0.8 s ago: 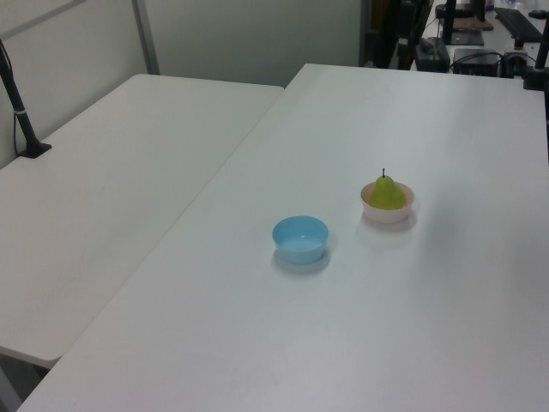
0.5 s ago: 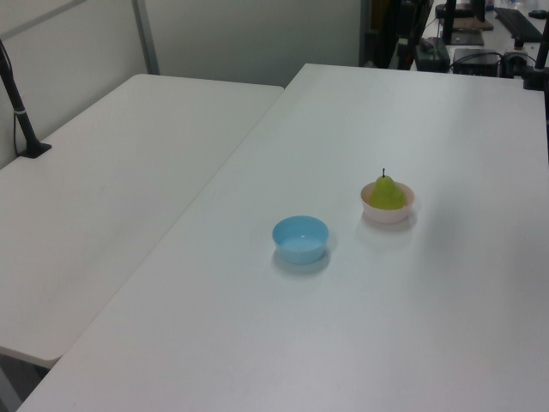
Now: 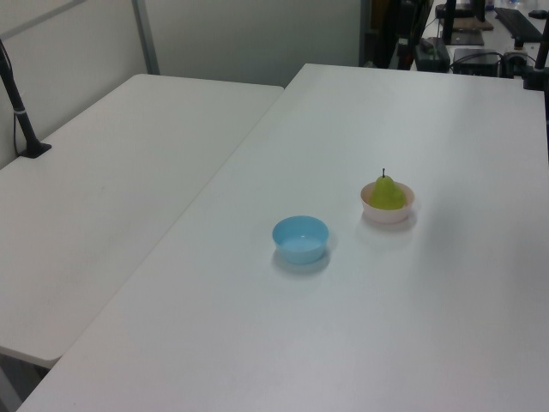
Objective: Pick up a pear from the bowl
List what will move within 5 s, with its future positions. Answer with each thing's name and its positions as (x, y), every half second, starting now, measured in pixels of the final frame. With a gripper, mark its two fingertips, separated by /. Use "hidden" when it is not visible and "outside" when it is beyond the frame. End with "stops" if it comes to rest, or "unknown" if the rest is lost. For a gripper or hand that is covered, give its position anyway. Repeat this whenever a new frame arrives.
green pear: (387, 195) (387, 195) (387, 195) (387, 195) (387, 195) (384, 159) (382, 121) (389, 77) (404, 58) (404, 85) (407, 112)
gripper: (413, 45)/(403, 57) (408, 58)/(413, 71) (394, 132)/(397, 151) (388, 169)/(393, 191) (384, 188)/(389, 201) (384, 183)/(388, 196) (381, 112)/(383, 124) (390, 73)/(390, 83) (406, 54)/(408, 62) (406, 81)/(406, 89) (410, 109)/(409, 118)

